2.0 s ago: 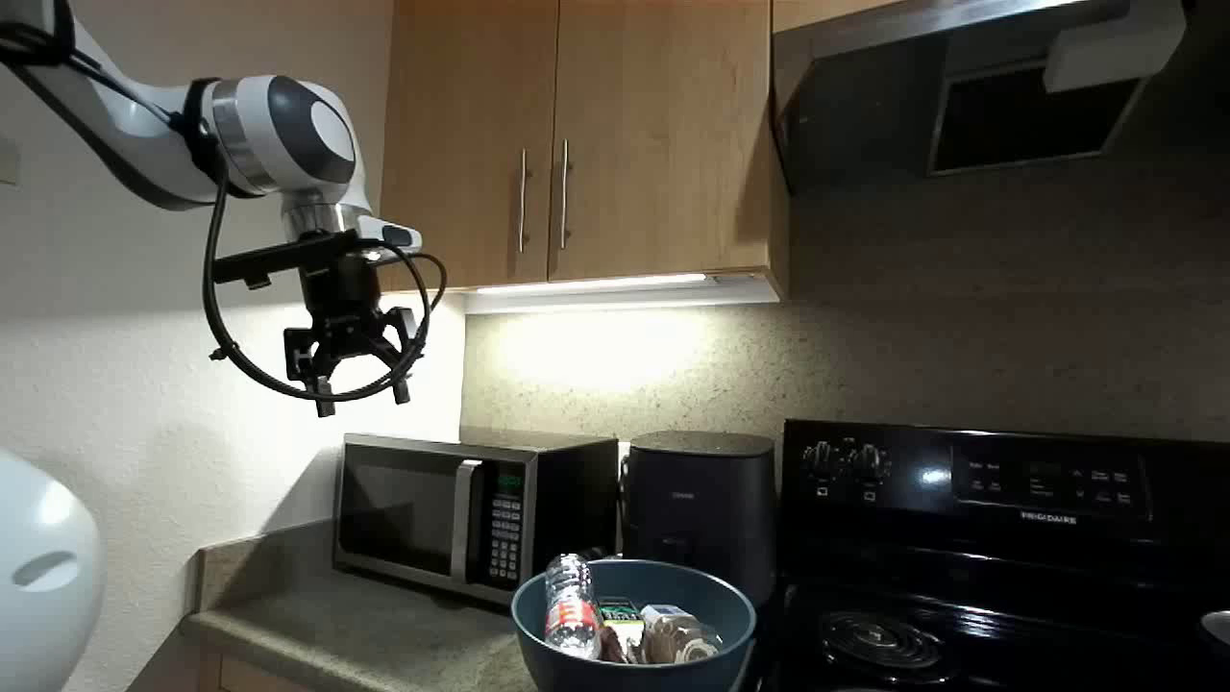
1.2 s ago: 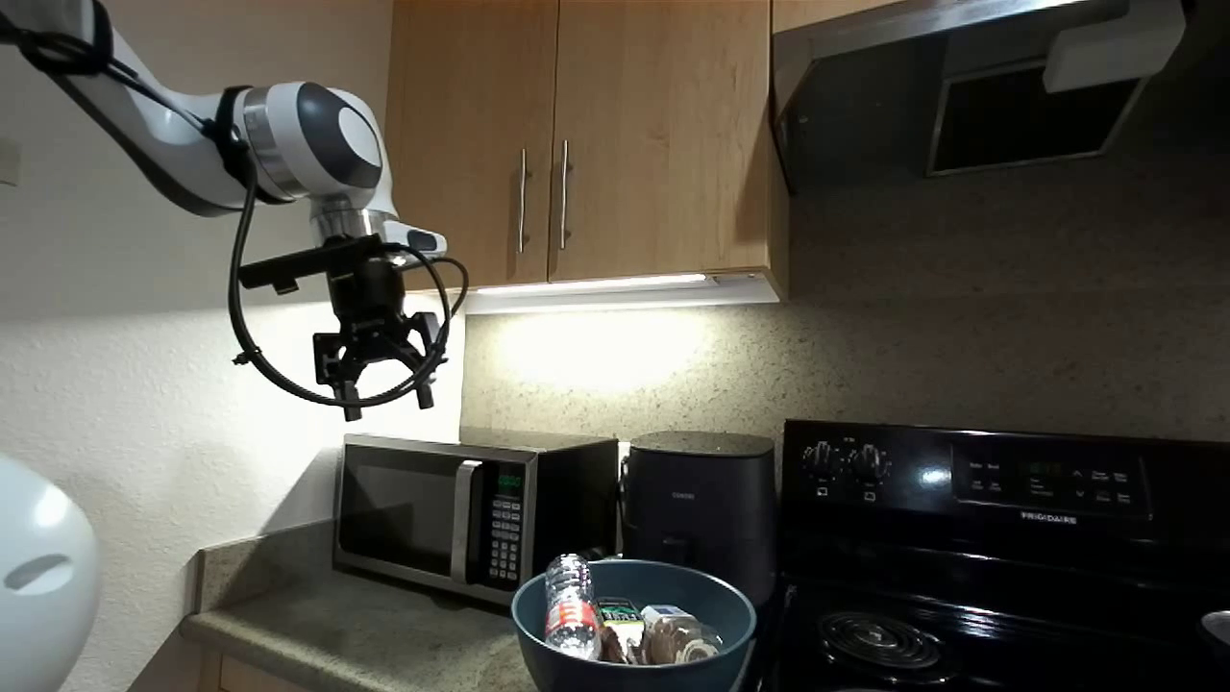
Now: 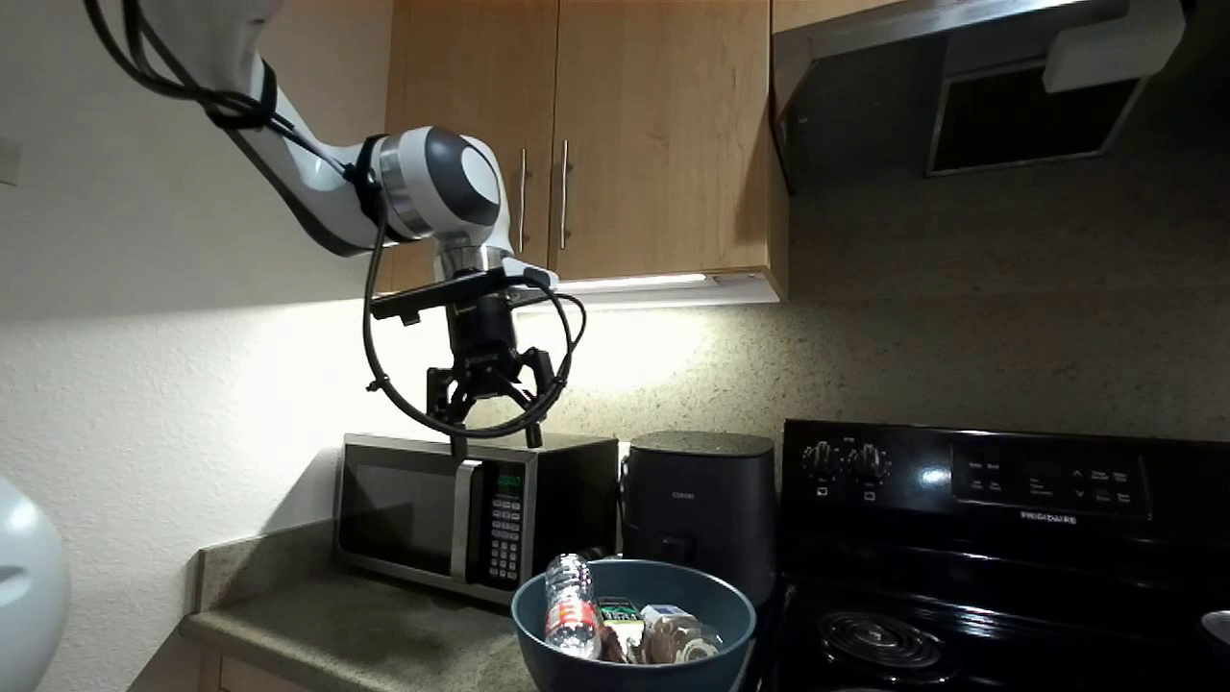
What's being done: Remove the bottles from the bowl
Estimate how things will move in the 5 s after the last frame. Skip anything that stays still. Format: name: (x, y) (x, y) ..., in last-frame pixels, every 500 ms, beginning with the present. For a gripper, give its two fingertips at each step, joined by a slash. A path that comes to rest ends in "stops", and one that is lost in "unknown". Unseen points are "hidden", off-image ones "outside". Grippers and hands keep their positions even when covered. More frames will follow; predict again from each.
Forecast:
gripper: (533, 447)/(465, 457) (600, 477)/(527, 484) (603, 475)/(531, 485) (636, 496)/(567, 515) (636, 499)/(567, 517) (627, 533)/(560, 544) (583, 570)/(516, 566) (593, 586)/(527, 578) (625, 601)/(554, 596) (617, 588)/(552, 586) (578, 575)/(513, 562)

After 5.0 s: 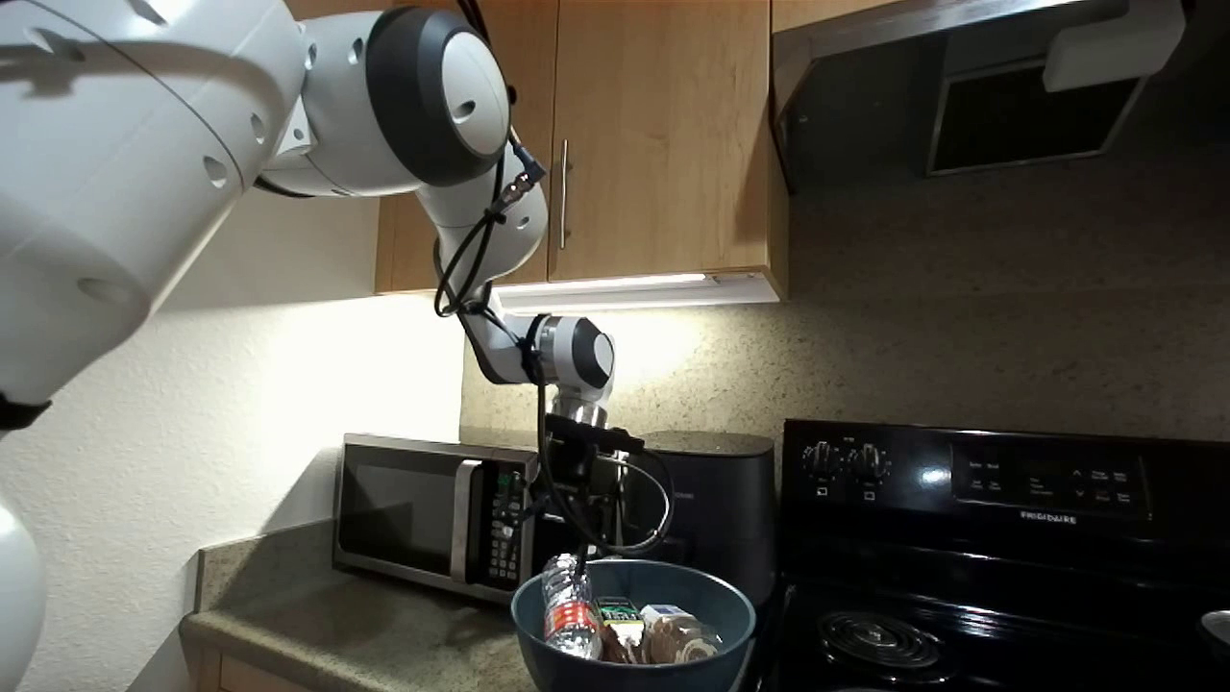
clear water bottle with red label: (571, 611) (571, 611) (571, 611) (570, 613) (568, 611) (559, 582) (531, 526) (484, 523) (464, 540) (473, 542) (466, 601)
gripper: (578, 575)/(513, 562) (584, 578)/(518, 566) (609, 574)/(543, 571) (605, 600)/(539, 595) (595, 622)/(548, 618) (576, 587)/(548, 586) (545, 524)/(522, 528) (483, 522)/(462, 525) (467, 542)/(448, 545) (476, 543)/(457, 546) (496, 523)/(460, 531)

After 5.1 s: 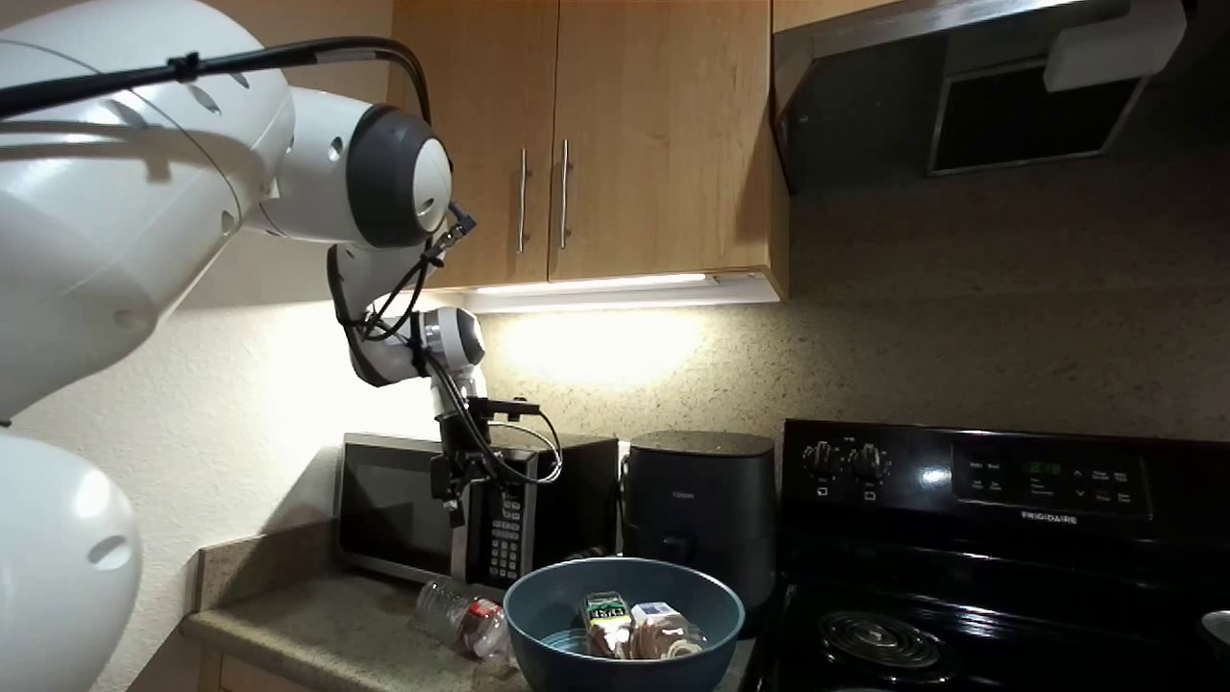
clear syrup bottle with white cap: (665, 634) (665, 634) (665, 634) (665, 634) (665, 634) (665, 634) (665, 634) (665, 634) (665, 634) (665, 618) (665, 601)
gripper: (500, 518)/(462, 527) (514, 497)/(468, 508) (547, 463)/(489, 479) (560, 477)/(491, 498) (575, 491)/(506, 513) (631, 543)/(558, 564) (632, 547)/(559, 567) (675, 594)/(598, 603) (715, 636)/(638, 638) (710, 649)/(655, 648) (700, 630)/(659, 628)

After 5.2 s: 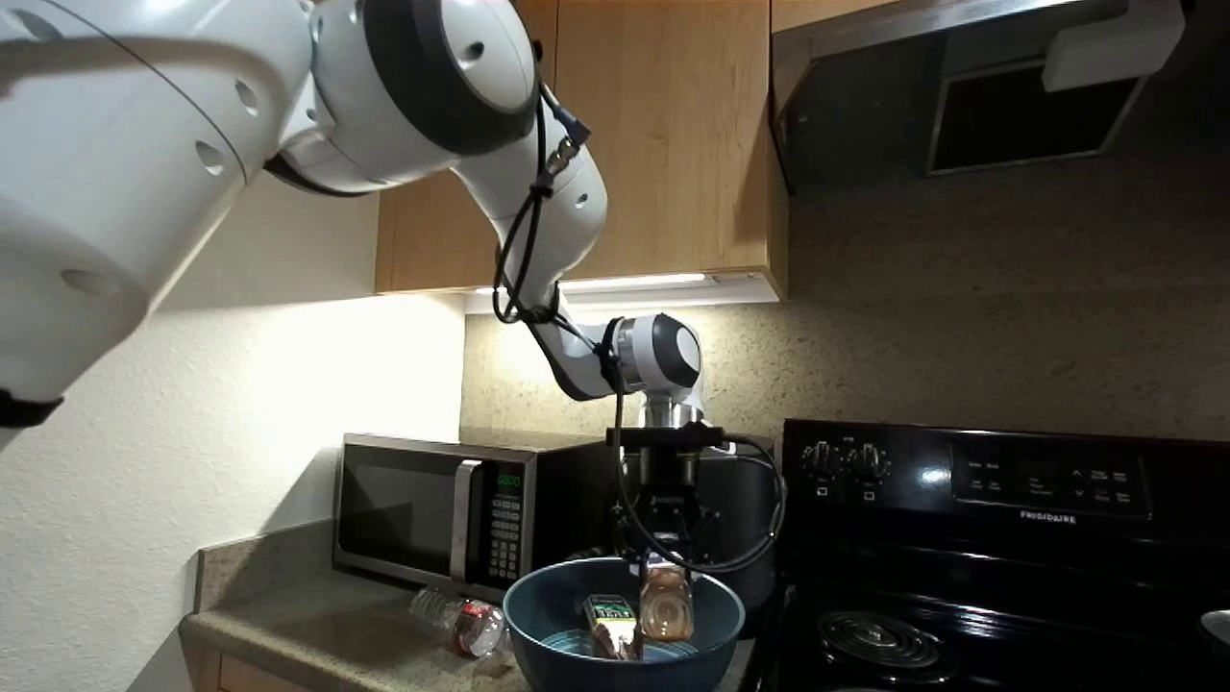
clear syrup bottle with white cap: (665, 594) (659, 594) (654, 594) (664, 601) (742, 647) (777, 670) (802, 677) stops
gripper: (689, 604)/(648, 602) (646, 567)/(609, 564) (635, 589)/(603, 583) (664, 612)/(631, 604) (755, 675)/(716, 660) outside/(750, 685) outside outside/(783, 674) (854, 637)/(765, 627) (725, 546)/(662, 547) (698, 547)/(636, 548)

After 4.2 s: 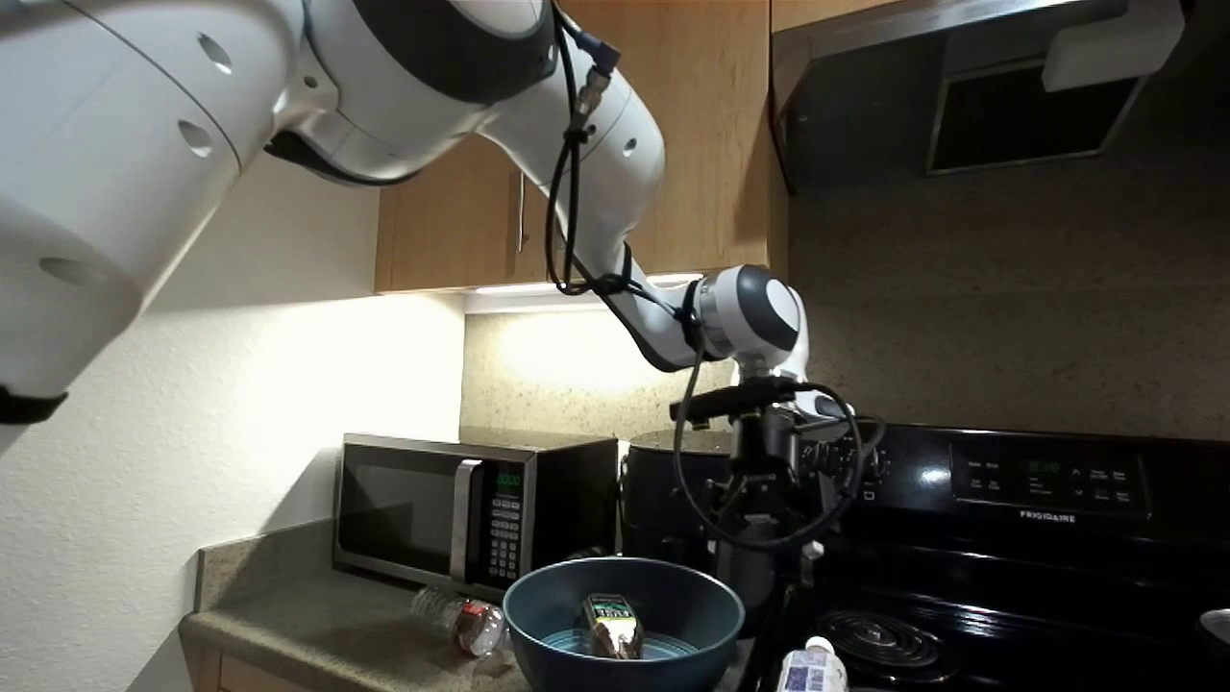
amber bottle with green label: (613, 630) (613, 630) (613, 630) (613, 630) (613, 630) (613, 630) (613, 630) (615, 631) (618, 632) (621, 632) (639, 606)
gripper: (806, 588)/(730, 585) (696, 545)/(634, 546) (693, 547)/(631, 548) (655, 553)/(587, 552) (650, 563)/(580, 560) (647, 587)/(575, 579) (647, 595)/(576, 586) (647, 626)/(577, 617) (661, 634)/(592, 627) (651, 643)/(601, 636) (669, 617)/(619, 611)

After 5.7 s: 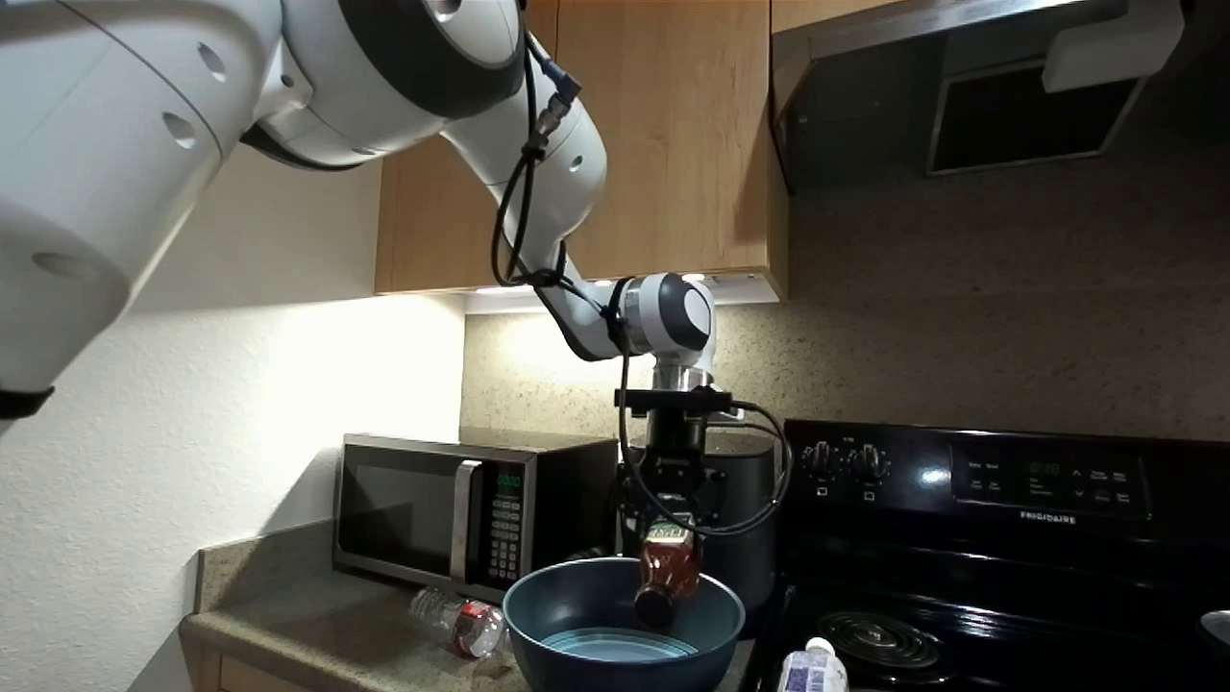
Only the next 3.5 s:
clear syrup bottle with white cap: (811, 679) (811, 679) (811, 679) (810, 679) (807, 679) (797, 679) (786, 680) (776, 680)
amber bottle with green label: (667, 565) (696, 579) (786, 611) (861, 641) (907, 682) (929, 681) (950, 680) (971, 679)
gripper: (696, 560)/(643, 554) (708, 571)/(655, 565) (821, 598)/(761, 591) (878, 630)/(822, 621) (926, 675)/(870, 665) (951, 680)/(894, 670) (976, 680)/(914, 670) (926, 609)/(858, 602)

